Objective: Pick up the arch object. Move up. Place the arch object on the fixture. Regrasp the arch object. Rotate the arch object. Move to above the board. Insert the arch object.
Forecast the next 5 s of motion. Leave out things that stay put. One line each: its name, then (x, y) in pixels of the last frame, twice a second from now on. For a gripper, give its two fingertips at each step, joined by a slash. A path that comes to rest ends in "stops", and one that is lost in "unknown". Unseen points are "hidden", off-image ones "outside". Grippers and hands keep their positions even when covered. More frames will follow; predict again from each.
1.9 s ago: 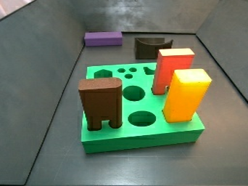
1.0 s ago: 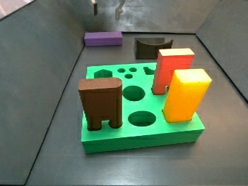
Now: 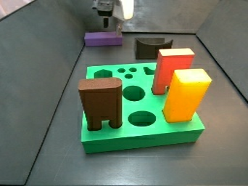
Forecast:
purple arch block: (103, 39) (103, 39) (103, 39) (104, 39) (105, 39) (105, 38) (105, 31) (105, 22) (104, 11) (104, 0) (114, 2)
gripper: (119, 35)/(107, 29) (115, 39)/(109, 31) (113, 44)/(109, 36) (110, 46)/(108, 37) (110, 42)/(109, 39) (111, 42)/(110, 39) (111, 34)/(110, 31) (111, 26)/(110, 22) (110, 12)/(109, 9) outside (124, 3)/(118, 1)

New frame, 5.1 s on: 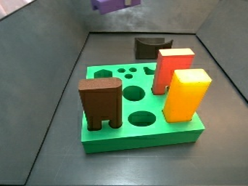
purple arch block: (116, 2) (129, 5) (141, 4) (152, 2) (156, 3) (159, 8) (157, 31) (157, 33) (156, 35) stops
gripper: (126, 4)/(119, 2) (139, 6)/(129, 5) (151, 6)/(139, 6) (164, 5)/(152, 7) (164, 5)/(152, 6) (162, 19)/(150, 19) (160, 40)/(149, 40) (160, 42)/(150, 42) (167, 41)/(144, 40) (172, 21)/(147, 21) (177, 7)/(150, 5)

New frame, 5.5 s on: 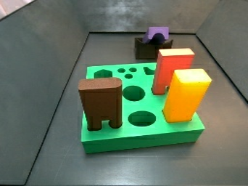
purple arch block: (156, 36) (156, 36) (156, 36) (156, 36) (156, 36) (156, 36) (156, 36) (156, 36) (156, 36) (148, 22) (141, 8)
gripper: outside outside outside outside outside outside outside (172, 21)/(146, 22) (169, 37)/(144, 38) (157, 27)/(146, 27) (149, 9)/(138, 9)

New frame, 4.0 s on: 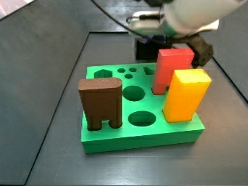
purple arch block: (156, 36) (148, 22) (141, 8) (132, 0) (119, 0) (112, 1) (112, 3) (112, 5) (111, 7) (110, 7) (109, 7)
gripper: (169, 37)/(144, 38) (157, 27)/(146, 27) (149, 9)/(138, 9) outside outside outside outside outside outside outside outside

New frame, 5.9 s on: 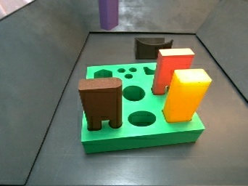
purple arch block: (108, 7) (109, 7) (109, 6) (109, 6) (108, 17) (109, 32) (110, 35) stops
gripper: outside outside outside outside (103, 2)/(116, 2) (105, 24)/(116, 24) (105, 25)/(116, 26) (105, 25)/(116, 26) (99, 20)/(124, 20) (96, 2)/(123, 1) (96, 3)/outside

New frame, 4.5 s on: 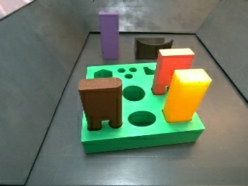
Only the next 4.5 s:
gripper: (96, 2)/(123, 1) (96, 3)/outside (98, 4)/outside (102, 4)/outside (106, 5)/outside (111, 5)/outside (115, 4)/outside (119, 4)/outside (122, 2)/outside (123, 1)/(96, 1)

